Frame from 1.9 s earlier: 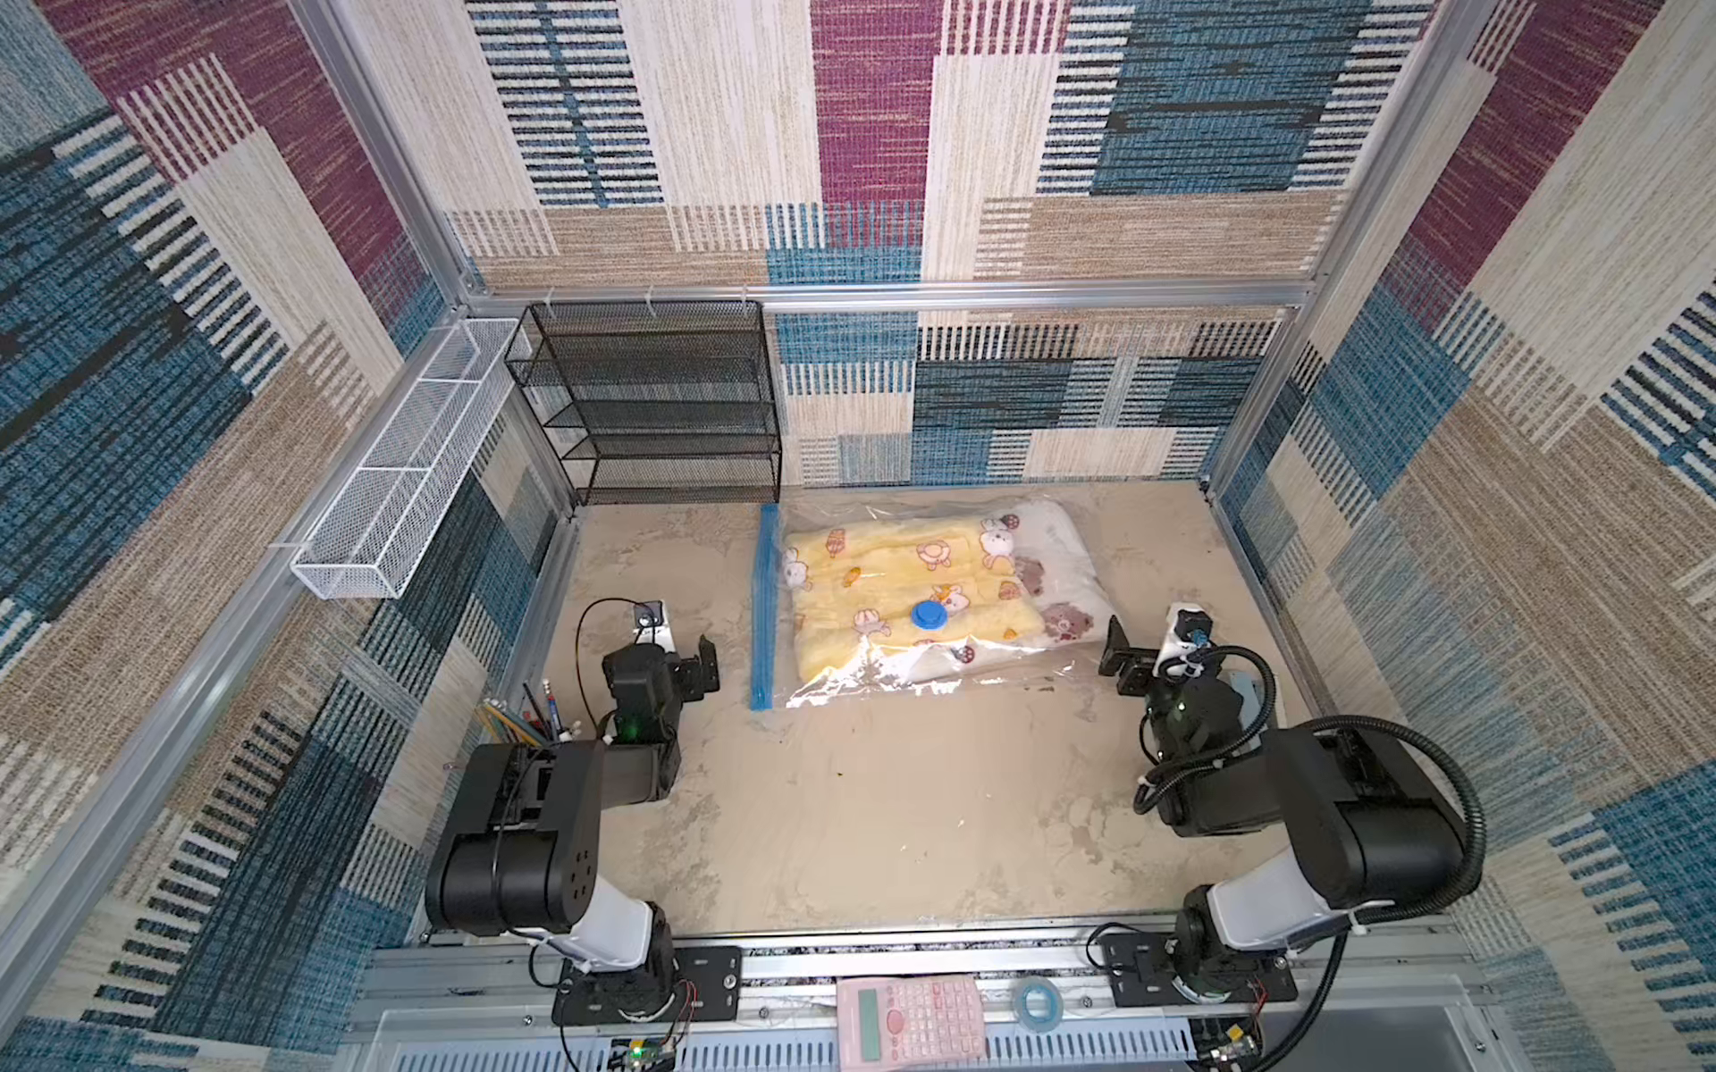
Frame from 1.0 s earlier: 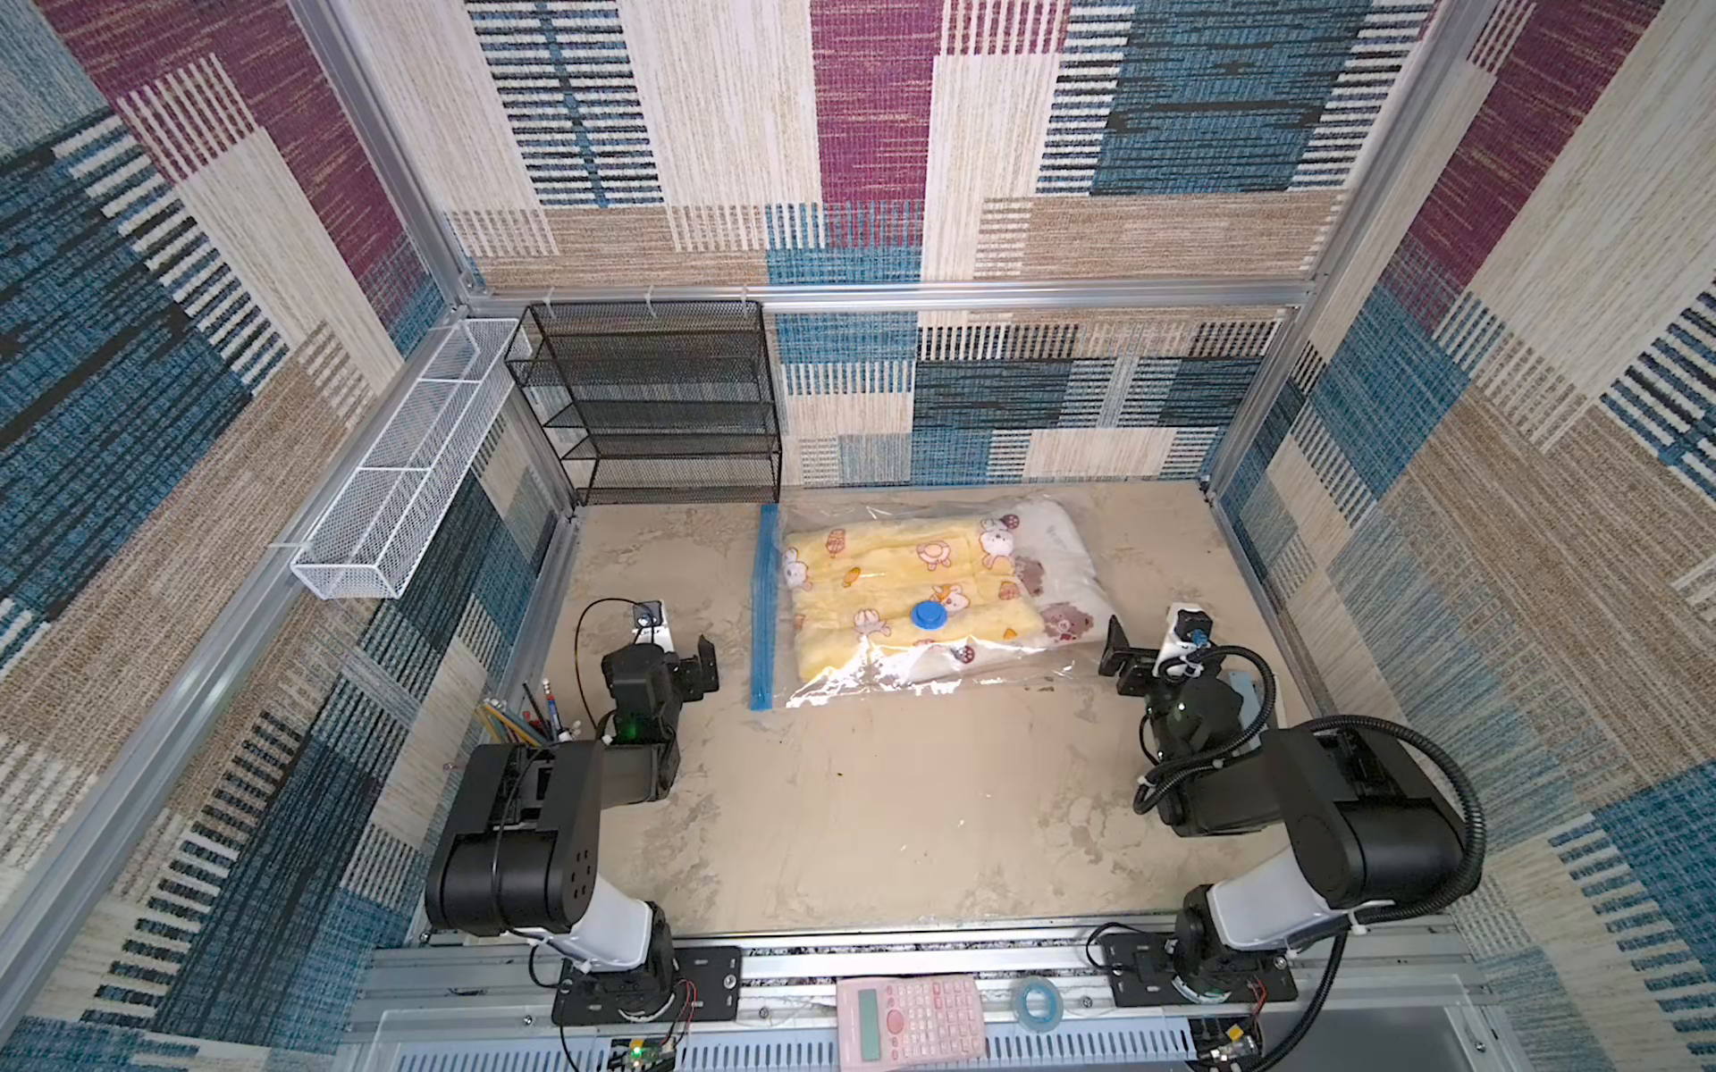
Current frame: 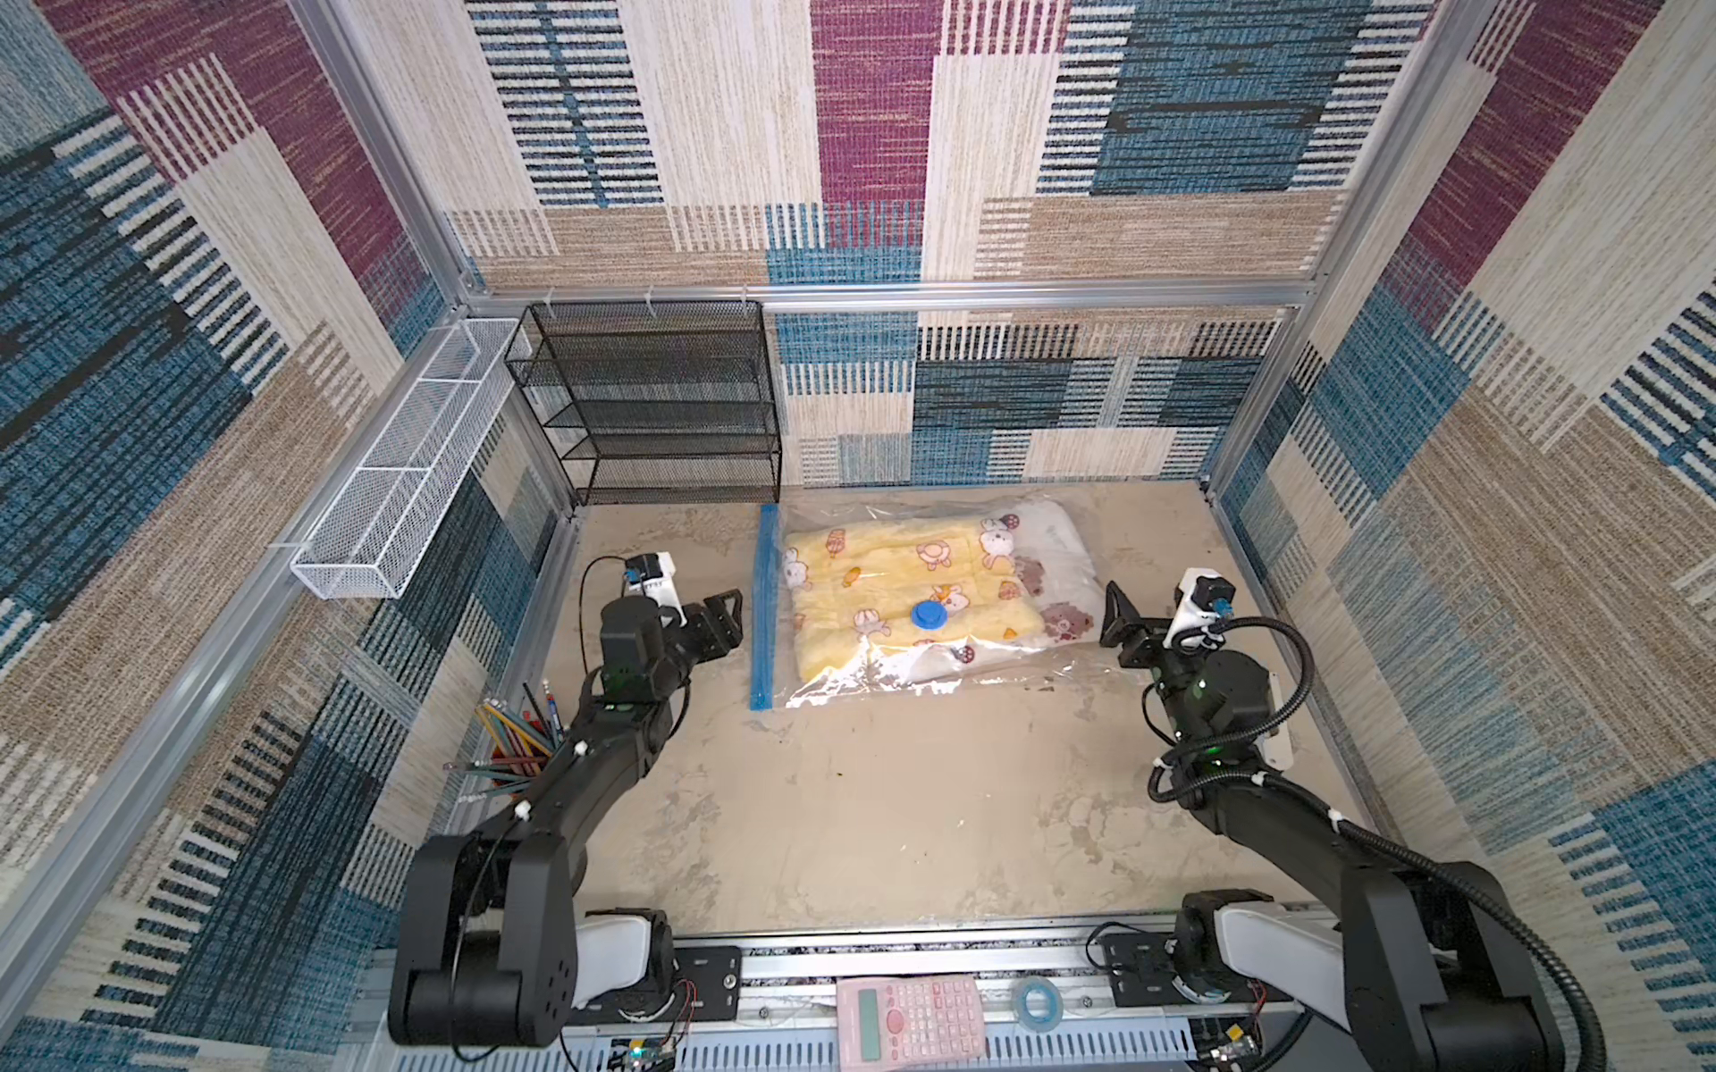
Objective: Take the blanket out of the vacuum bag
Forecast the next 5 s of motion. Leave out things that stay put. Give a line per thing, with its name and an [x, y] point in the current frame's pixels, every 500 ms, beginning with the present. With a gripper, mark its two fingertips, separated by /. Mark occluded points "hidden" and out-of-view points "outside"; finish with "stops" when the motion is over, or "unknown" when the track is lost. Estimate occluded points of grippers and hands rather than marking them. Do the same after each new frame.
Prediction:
clear vacuum bag with blue zipper: [925, 600] [920, 602] [915, 604] [916, 625] [922, 641] [923, 642] [920, 650] [915, 667] [881, 678] stops
yellow cartoon-print blanket: [912, 598] [907, 601] [903, 604] [913, 619] [925, 630] [927, 632] [926, 644] [921, 670] [886, 670] stops
white blanket with brown bears: [992, 584] [988, 581] [984, 578] [977, 578] [976, 579] [974, 579] [955, 582] [899, 596] [833, 604] stops
robot's left gripper: [702, 607]/[740, 595] [768, 616]/[783, 606] [772, 647]/[774, 646] [860, 737]/[861, 736] [883, 702]/[920, 715] [803, 584]/[843, 589] [812, 666]/[838, 666] [836, 754]/[866, 757] [829, 721]/[862, 726] [923, 807]/[955, 842] [937, 793]/[957, 838]
robot's right gripper: [1111, 583]/[1174, 586] [1024, 629]/[1065, 633] [1023, 640]/[1065, 654] [1050, 591]/[1091, 612] [1048, 576]/[1089, 596] [1023, 621]/[1063, 642] [1003, 606]/[1038, 624] [942, 583]/[972, 593] [904, 550]/[943, 550] [1042, 639]/[1084, 657] [1053, 642]/[1096, 660]

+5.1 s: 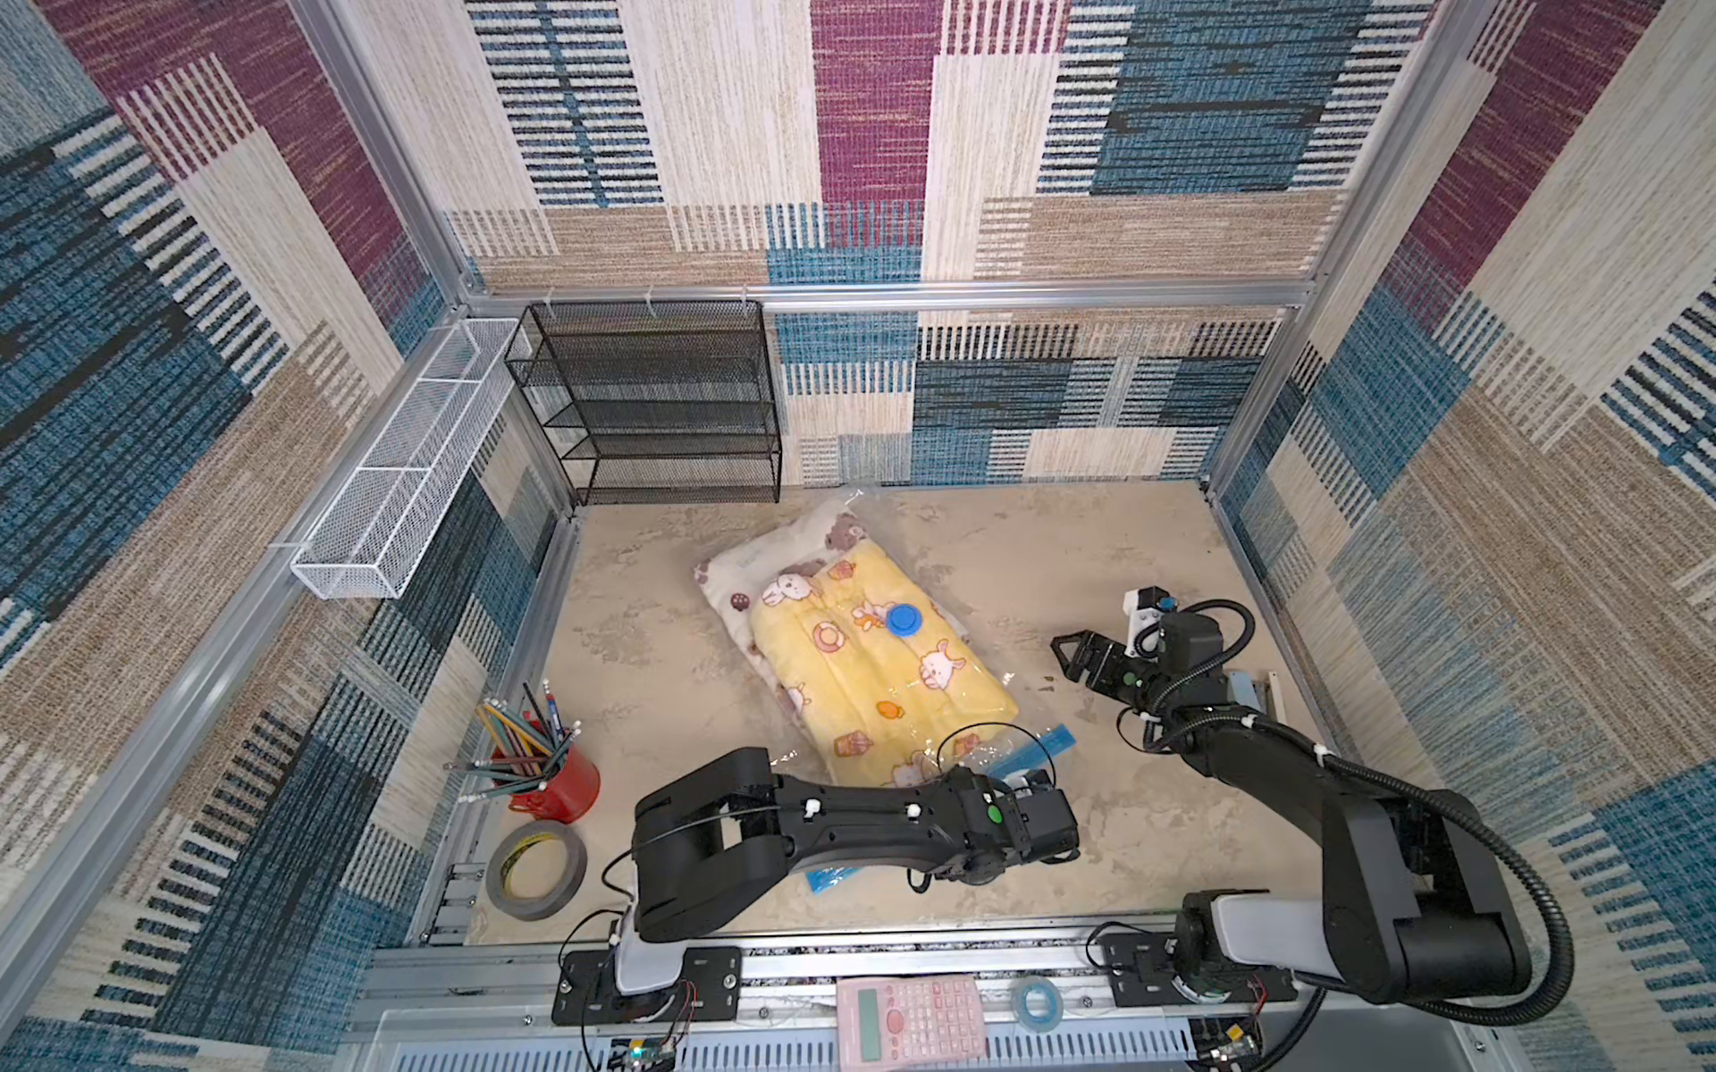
clear vacuum bag with blue zipper: [874, 681] [864, 672] [853, 663] [834, 659] [780, 673] [758, 675] [756, 669] [754, 664] [749, 662] stops
yellow cartoon-print blanket: [879, 670] [868, 663] [857, 657] [837, 654] [785, 669] [765, 672] [766, 665] stops
white blanket with brown bears: [820, 606] [814, 603] [807, 600] [787, 604] [713, 634] [683, 645] [681, 643] stops
robot's left gripper: [937, 786]/[955, 828] [942, 752]/[943, 754] [912, 703]/[913, 705] [904, 727]/[905, 729] [881, 723]/[883, 724] [868, 676]/[869, 677] [860, 663]/[861, 663] stops
robot's right gripper: [1054, 643]/[1097, 661] [1054, 655]/[1095, 672] [1017, 652]/[1048, 668] [888, 613]/[911, 620] [819, 590]/[844, 590] [951, 554]/[978, 563] [969, 638]/[987, 647] [900, 659]/[912, 668] [880, 662]/[896, 676] [866, 666]/[881, 679] [855, 674]/[865, 683]

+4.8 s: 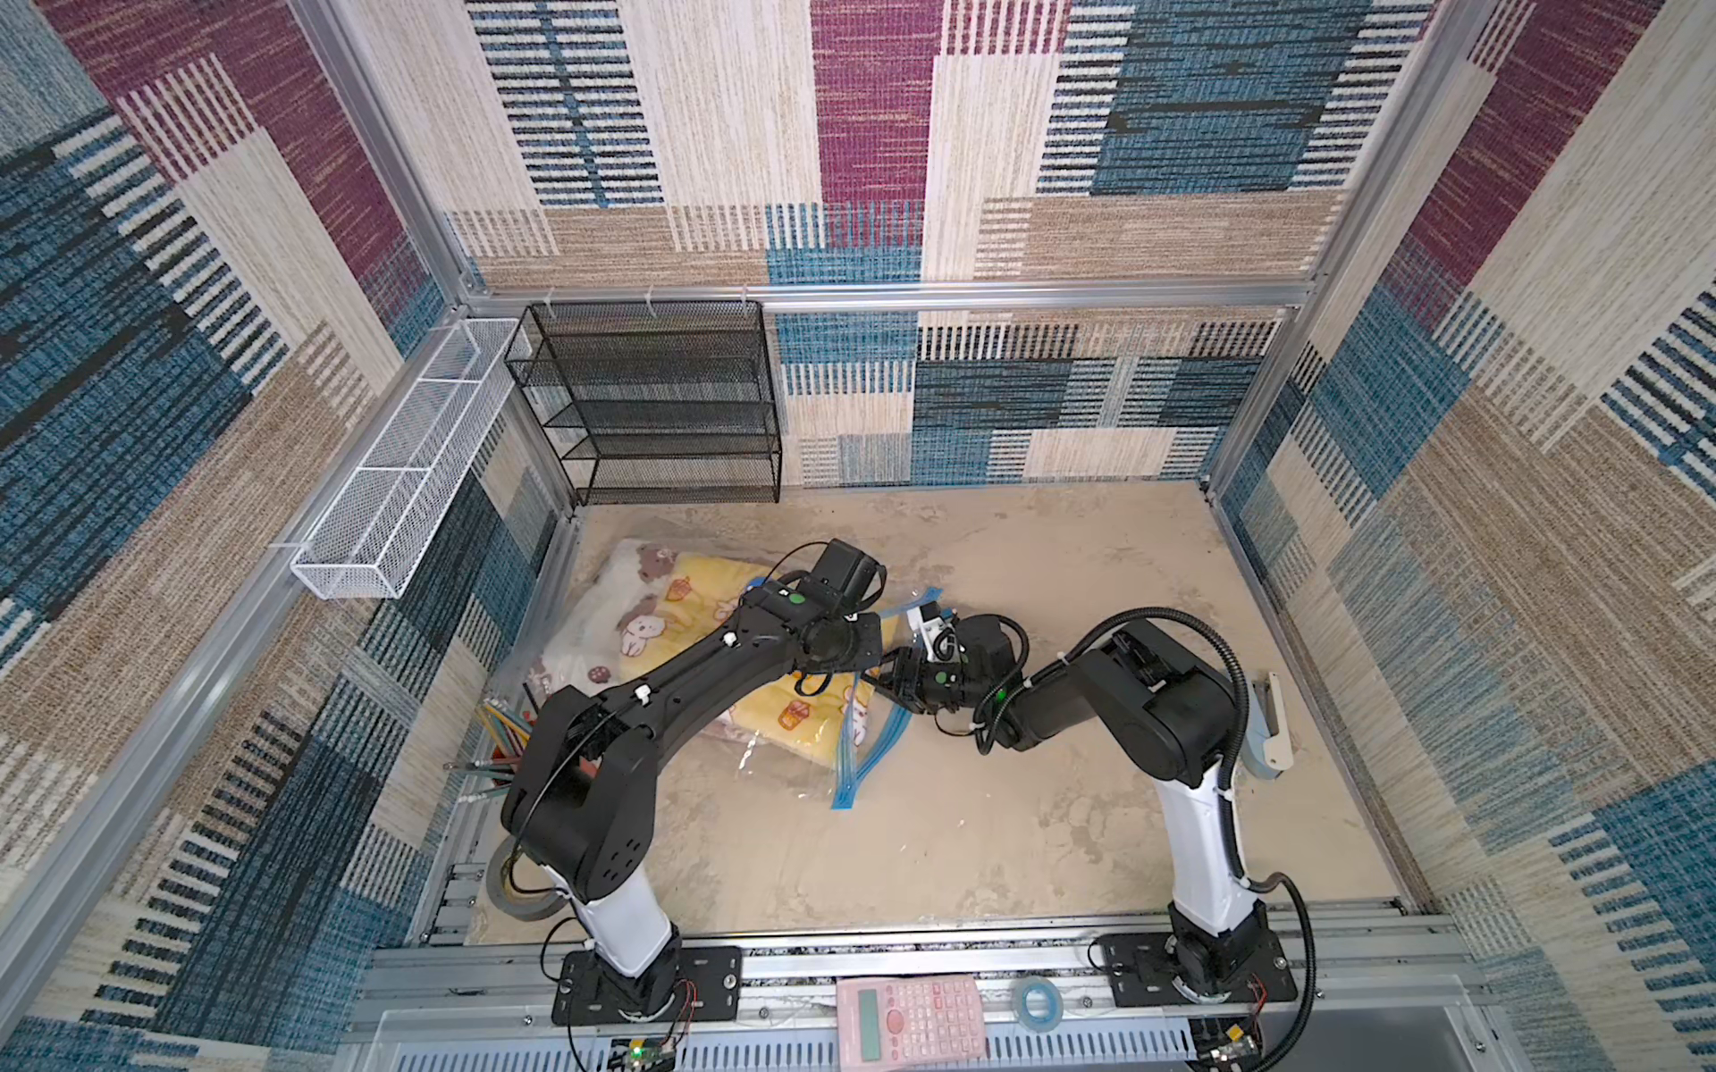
yellow cartoon-print blanket: [756, 657] [756, 657] [756, 657] [763, 657] [784, 657] [789, 657] [786, 657] [769, 661] [764, 662] [777, 661] [801, 659]
robot's right gripper: [856, 672]/[869, 683] [857, 674]/[861, 677] [863, 673]/[864, 673] [877, 662]/[878, 663] [910, 648]/[911, 649] [895, 660]/[902, 665] [883, 670]/[899, 681] [859, 661]/[875, 668] [850, 688]/[859, 693] [858, 674]/[859, 674] [903, 655]/[904, 656]

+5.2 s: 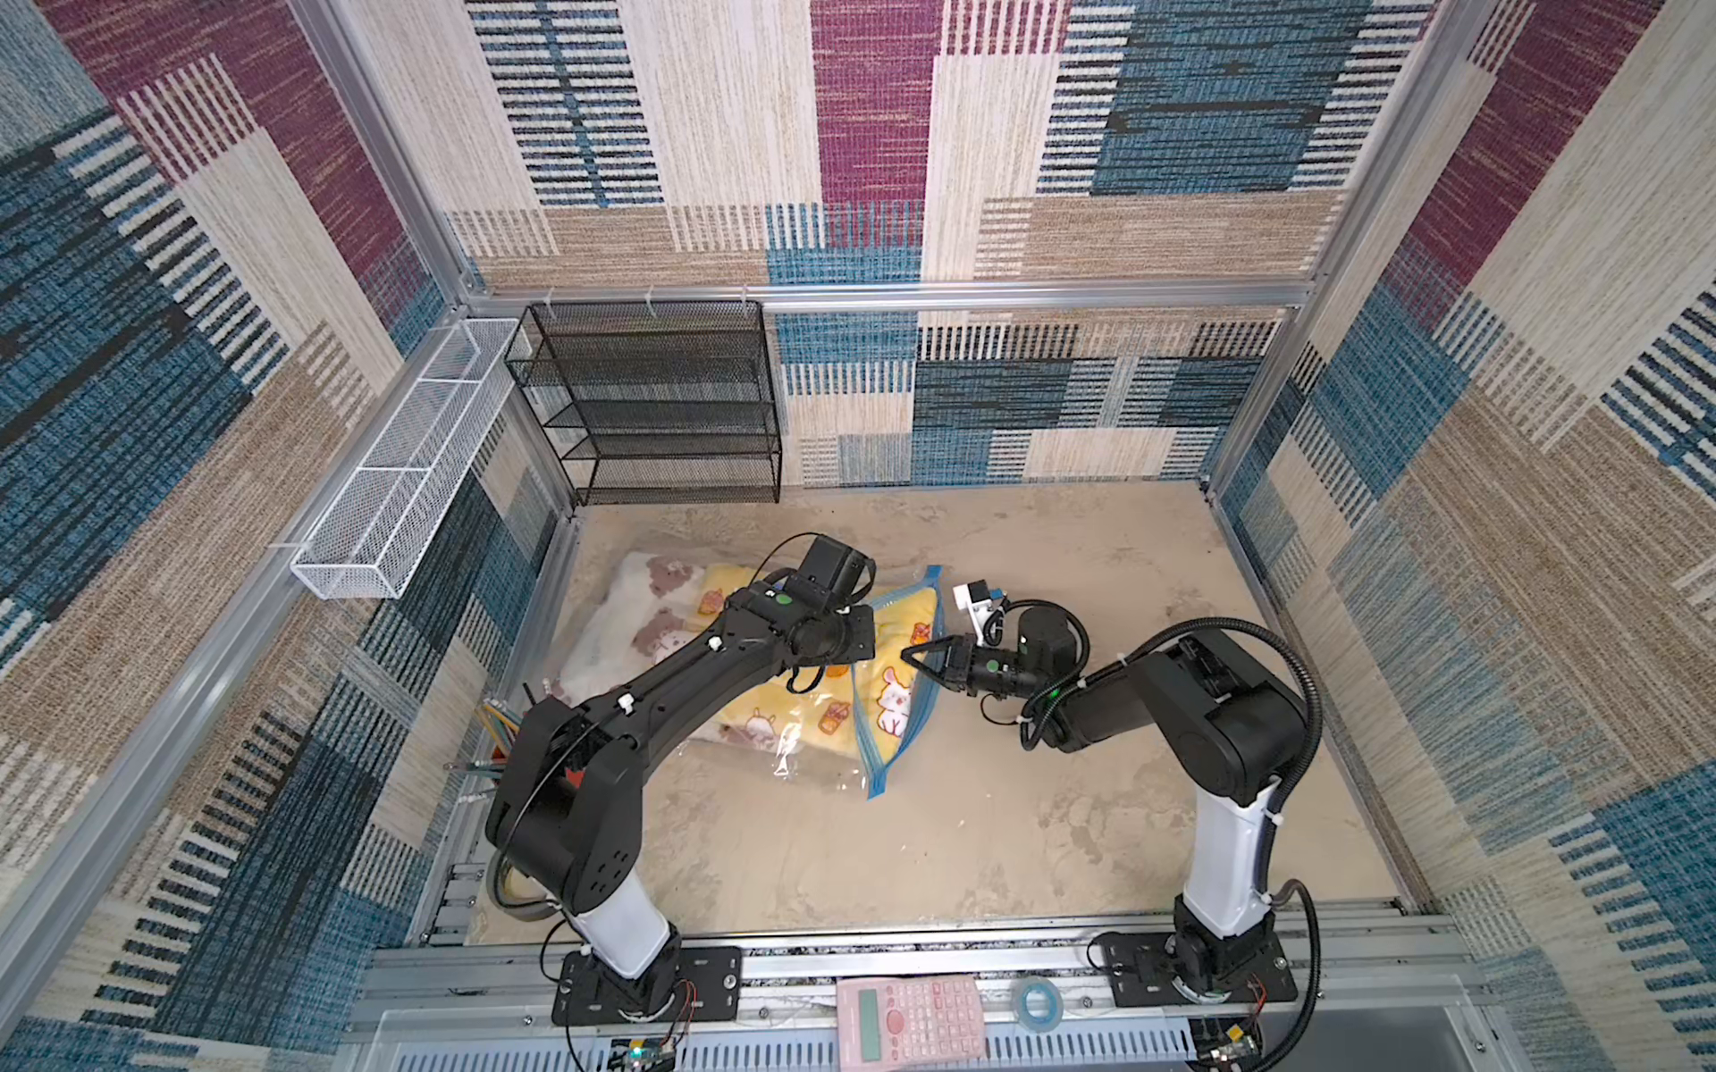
yellow cartoon-print blanket: [804, 659] [809, 658] [821, 654] [829, 659] [837, 662] [842, 662] [855, 659] [867, 659] [883, 659] [902, 659] [921, 659]
robot's right gripper: [904, 653]/[904, 653] [899, 622]/[899, 623] [915, 617]/[915, 618] [927, 625]/[927, 626] [929, 624]/[930, 624] [938, 626]/[939, 626] [958, 621]/[959, 621] [972, 618]/[974, 618] [992, 620]/[994, 620] [1015, 619]/[1017, 619] [1034, 625]/[1036, 625]

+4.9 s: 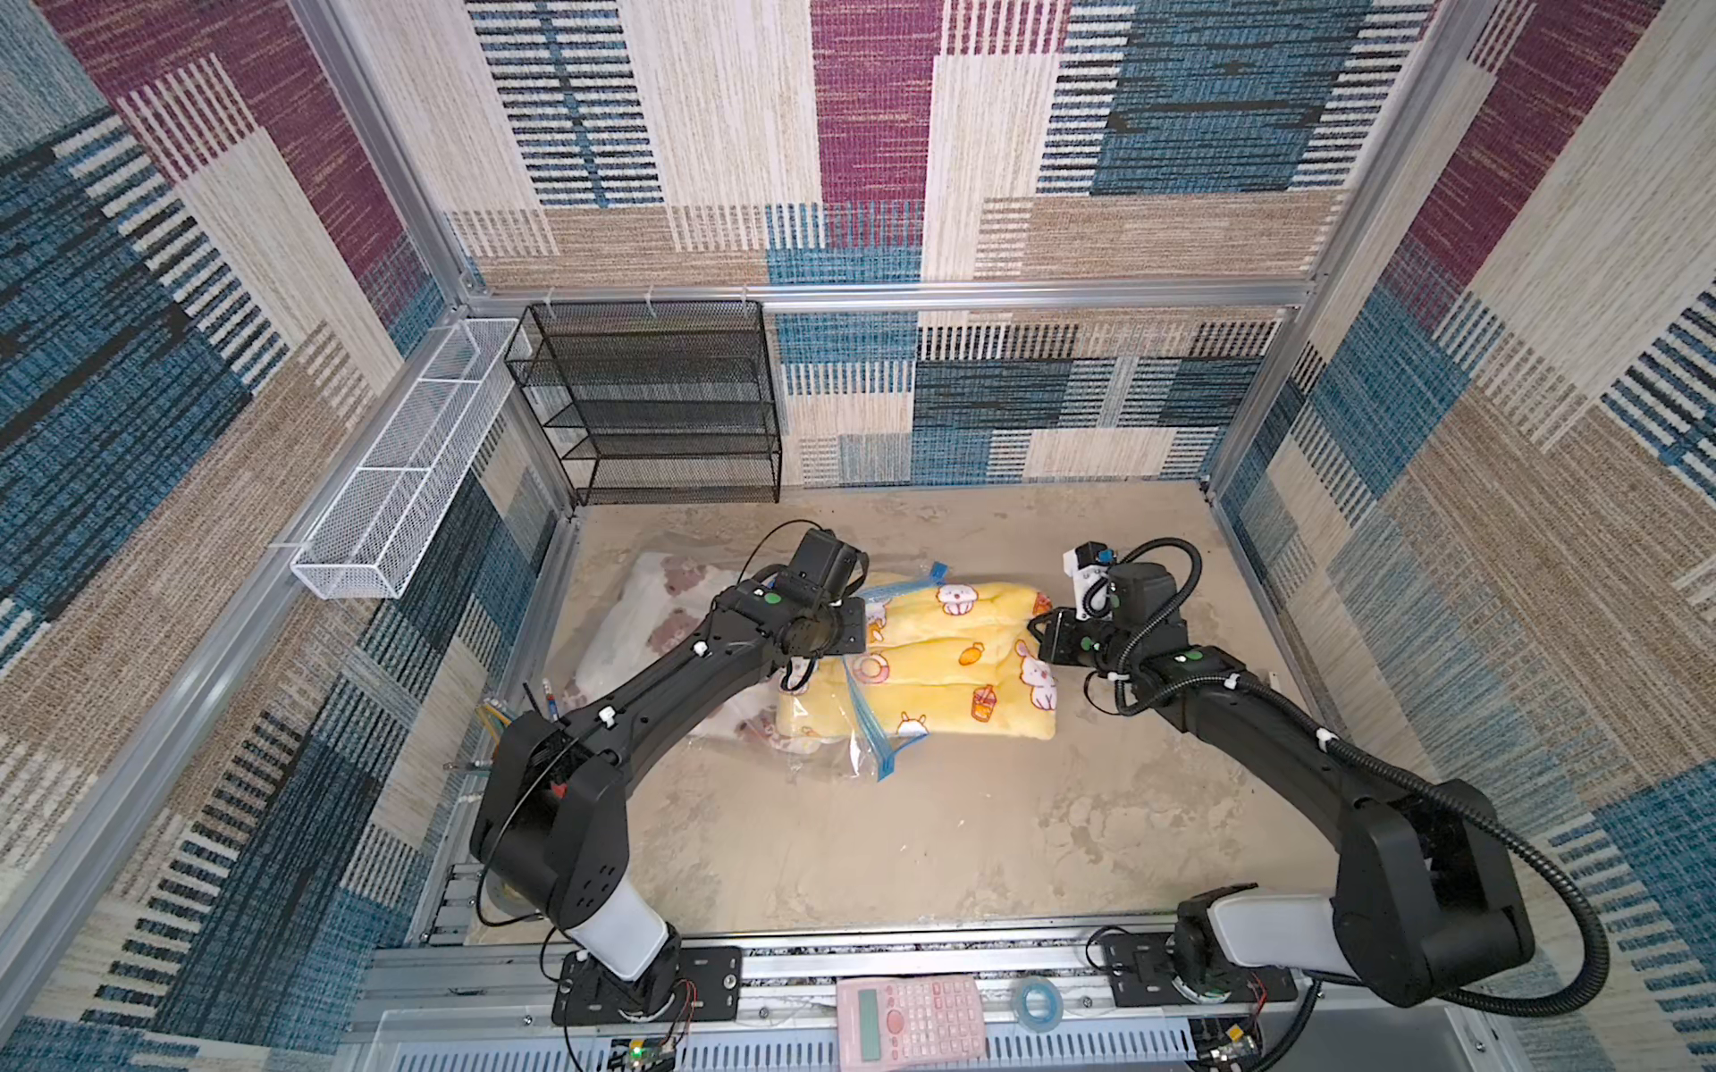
yellow cartoon-print blanket: [917, 659] [936, 659] [965, 657] [998, 649] [1035, 641] [1046, 643] [1055, 650] [1076, 653] [1089, 650] stops
robot's right gripper: [1032, 623]/[1033, 623] [1045, 626]/[1047, 626] [1070, 626]/[1072, 627] [1099, 626]/[1102, 626] [1123, 616]/[1125, 617] [1129, 621]/[1131, 622] [1139, 621]/[1141, 622] [1160, 627]/[1162, 628] [1178, 619]/[1180, 620] [1146, 580]/[1179, 593] [1057, 632]/[1094, 641]

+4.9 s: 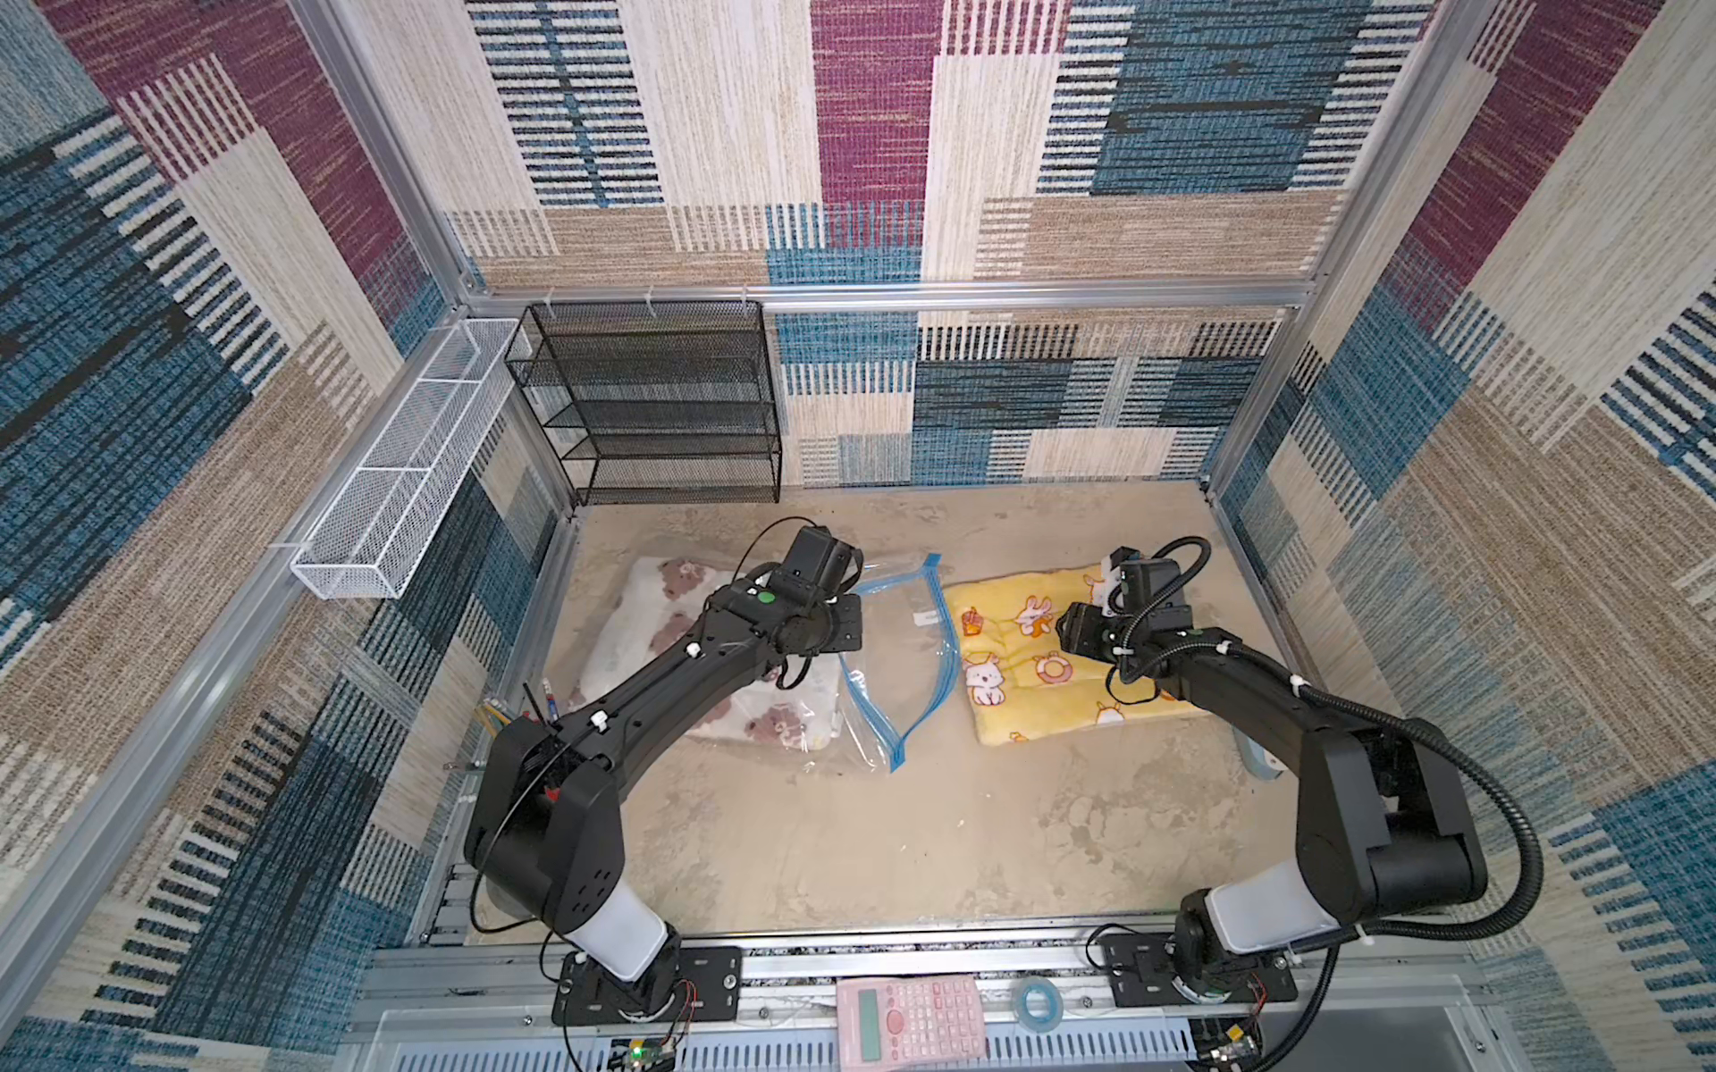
yellow cartoon-print blanket: [1091, 651] [1091, 651] [1069, 613] [1063, 572] [1073, 553] stops
robot's right gripper: [1058, 625]/[1095, 634] [1052, 641]/[1090, 650] [1038, 593]/[1075, 601] [1042, 538]/[1076, 546] [1047, 525]/[1080, 536] [1051, 492]/[1087, 504] [1005, 571]/[1029, 580] [910, 637]/[927, 643] [853, 659]/[870, 669] [832, 664]/[848, 677] [818, 668]/[837, 675]

